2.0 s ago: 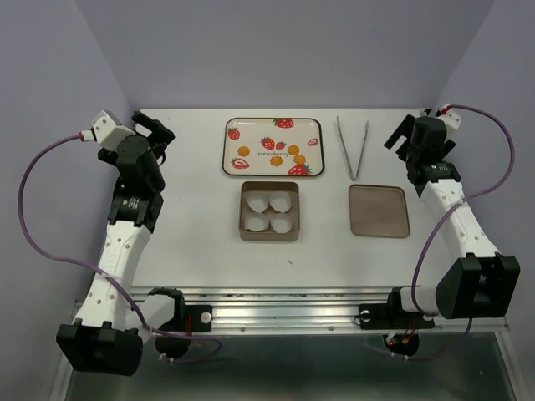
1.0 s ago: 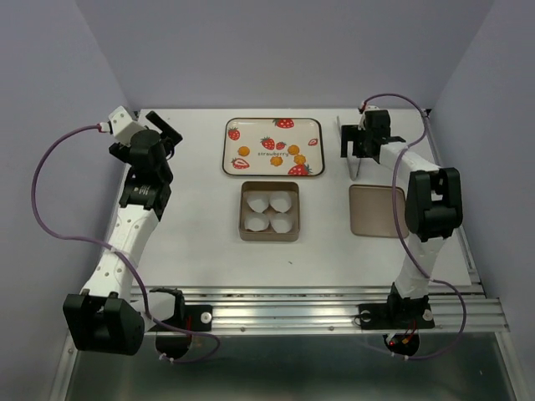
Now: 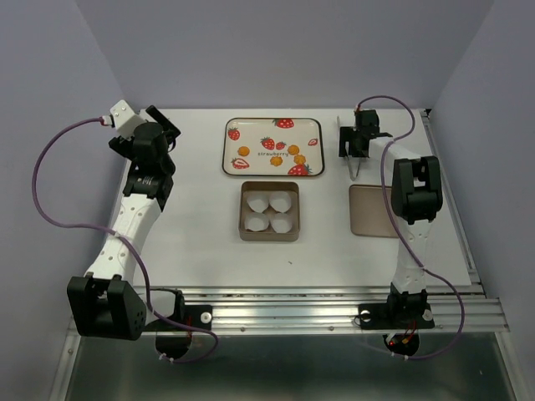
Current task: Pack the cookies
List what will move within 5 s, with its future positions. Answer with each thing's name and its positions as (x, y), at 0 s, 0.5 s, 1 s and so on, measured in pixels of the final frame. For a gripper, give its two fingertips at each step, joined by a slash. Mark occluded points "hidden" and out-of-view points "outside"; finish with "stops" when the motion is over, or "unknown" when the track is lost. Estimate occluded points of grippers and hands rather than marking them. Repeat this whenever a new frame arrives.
metal tongs: (352, 150) (353, 149) (358, 144) (358, 119) (314, 143) (311, 152) (309, 157) (306, 154) (302, 155) (298, 178) (296, 206)
round orange cookie: (293, 150) (293, 150) (293, 150) (293, 150) (293, 150) (293, 150) (293, 150) (292, 145) (285, 143) (276, 163) (271, 192)
robot's left gripper: (136, 141)/(160, 121) (133, 141)/(157, 120) (129, 140)/(153, 119) (131, 144)/(155, 123) (144, 143)/(168, 125) (154, 146)/(178, 129) (154, 146)/(178, 129) (154, 146)/(178, 129) (154, 145)/(179, 128) (159, 152)/(183, 135) (170, 165)/(194, 151)
robot's right gripper: (345, 154)/(367, 154) (347, 156)/(365, 158) (353, 151)/(365, 152) (352, 125)/(364, 125) (315, 150)/(326, 146) (310, 161)/(322, 157) (309, 167)/(320, 162) (306, 163)/(315, 159) (305, 153)/(313, 149) (300, 185)/(308, 180) (298, 211)/(307, 206)

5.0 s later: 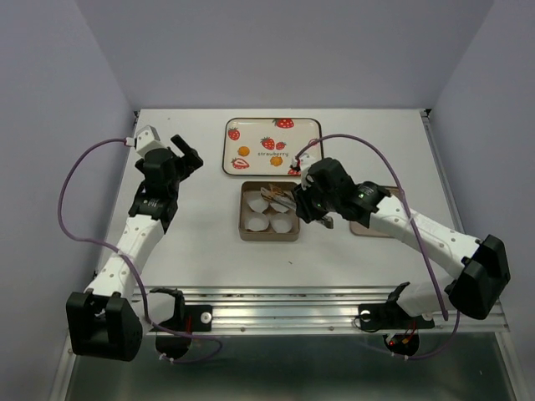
metal tongs: (296, 206) (301, 208) (301, 209) (299, 207) (305, 188) (316, 168) (314, 169) (313, 170) (313, 167) (313, 160) (311, 161)
round orange cookie: (271, 192) (281, 197) (283, 201) (280, 204) stops
flower-shaped orange cookie: (299, 159) (299, 159) (299, 159) (299, 159) (299, 159) (299, 159) (299, 159) (299, 159) (300, 154) (301, 147) (295, 147)
robot's right gripper: (298, 211)/(307, 206) (303, 214)/(312, 209) (303, 217)/(312, 211) (300, 215)/(311, 208) (301, 182)/(313, 176) (316, 176)/(329, 172) (313, 177)/(327, 172) (313, 178)/(325, 174) (315, 178)/(325, 175) (315, 168)/(325, 165) (311, 168)/(320, 164)

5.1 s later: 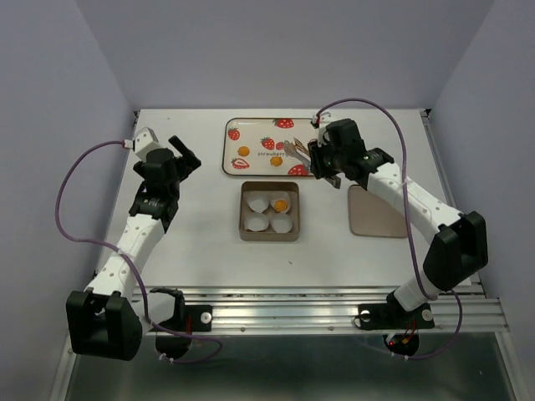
metal tongs: (311, 161) (284, 193) (281, 206) (282, 208) (281, 206) (282, 200) (298, 163) (288, 165) stops
flower-shaped orange cookie: (294, 147) (258, 180) (257, 195) (260, 199) (258, 202) stops
robot's right gripper: (311, 169)/(320, 166) (288, 200)/(295, 194) (284, 214)/(291, 207) (283, 216)/(292, 208) (282, 217)/(292, 208) (284, 208)/(295, 199) (296, 173)/(310, 166) (290, 172)/(305, 166) (293, 177)/(305, 172) (293, 173)/(302, 169) (294, 170)/(302, 166)

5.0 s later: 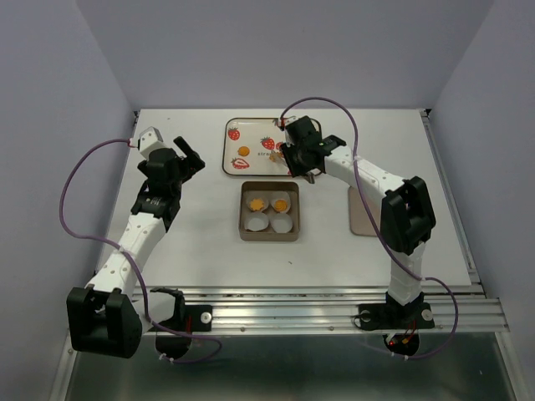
metal tongs: (291, 165) (296, 165) (301, 164) (300, 166) (289, 167) (292, 177) (297, 178) (294, 162) (296, 190) (298, 220) (305, 224)
flower-shaped orange cookie: (277, 155) (278, 162) (278, 170) (278, 170) (278, 170) (279, 169) (283, 167) (279, 147) (277, 176) (278, 208) (284, 211)
robot's left gripper: (172, 168)/(196, 154) (172, 168)/(196, 153) (174, 166)/(198, 152) (179, 165)/(202, 150) (184, 156)/(208, 143) (187, 147)/(211, 136) (188, 148)/(212, 137) (187, 146)/(211, 135) (191, 155)/(215, 144) (199, 165)/(223, 155) (198, 166)/(222, 155)
robot's right gripper: (294, 170)/(302, 166) (297, 165)/(304, 162) (302, 170)/(309, 167) (301, 173)/(309, 170) (289, 174)/(301, 169) (292, 184)/(304, 178) (299, 183)/(307, 179) (295, 160)/(303, 156) (286, 204)/(293, 198) (304, 227)/(311, 221) (309, 231)/(316, 225)

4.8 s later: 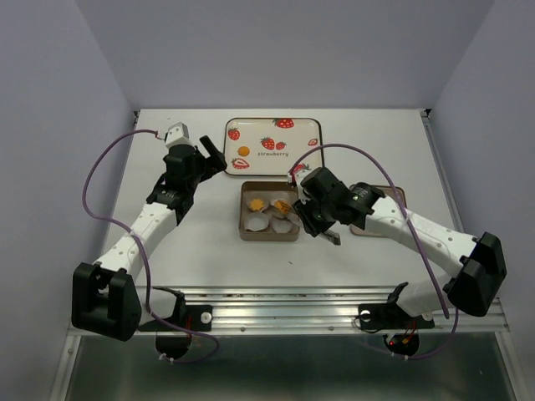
metal tongs: (304, 223) (306, 225) (306, 219) (293, 197) (267, 163) (256, 153) (255, 156) (257, 158) (259, 157) (270, 160) (281, 203)
flower-shaped orange cookie: (283, 210) (285, 214) (287, 220) (288, 225) stops
round orange cookie: (243, 151) (243, 151) (243, 151) (243, 151) (243, 151) (243, 151) (243, 151) (244, 151) (245, 150) (249, 150) (253, 194)
robot's left gripper: (198, 166)/(222, 155) (197, 166)/(221, 155) (196, 166)/(220, 155) (194, 163)/(219, 152) (186, 159)/(210, 146) (183, 157)/(208, 144) (182, 158)/(206, 144) (181, 158)/(206, 144) (181, 158)/(206, 144) (181, 157)/(205, 143) (187, 161)/(211, 148)
robot's right gripper: (307, 229)/(315, 223) (309, 232)/(317, 225) (308, 233)/(318, 224) (298, 211)/(308, 203) (266, 164)/(277, 156) (257, 160)/(269, 151) (259, 166)/(270, 157) (261, 166)/(273, 158) (261, 166)/(269, 161) (270, 162)/(277, 157) (284, 210)/(290, 203)

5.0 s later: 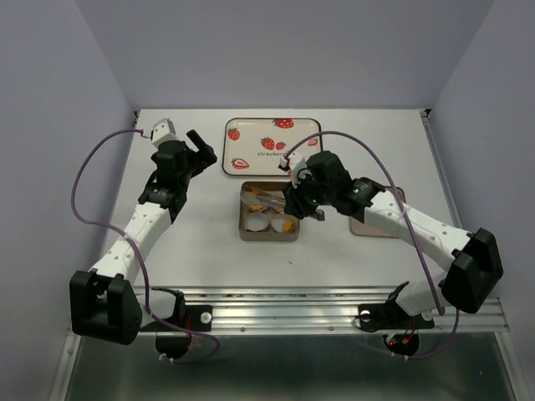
metal tongs: (281, 203) (283, 217) (284, 221) (296, 195) (330, 154) (362, 134) stops
round orange cookie: (252, 194) (257, 210) (259, 221) stops
brown square tin lid: (379, 211) (379, 211) (379, 211) (379, 211) (379, 211) (379, 211) (379, 211) (379, 211) (381, 211) (372, 195) (350, 184)
robot's left gripper: (187, 161)/(211, 148) (190, 166)/(213, 153) (189, 166)/(212, 152) (189, 165)/(212, 152) (191, 157)/(215, 145) (190, 154)/(215, 142) (191, 154)/(215, 142) (199, 149)/(223, 139) (205, 147)/(229, 141) (213, 148)/(237, 144) (250, 157)/(273, 160)
robot's right gripper: (284, 210)/(290, 203) (288, 227)/(293, 221) (285, 234)/(294, 223) (291, 208)/(301, 199) (347, 149)/(360, 149) (357, 145)/(369, 145) (354, 146)/(378, 145) (399, 188)/(424, 201) (399, 210)/(411, 217) (397, 211)/(397, 211) (378, 189)/(378, 189)

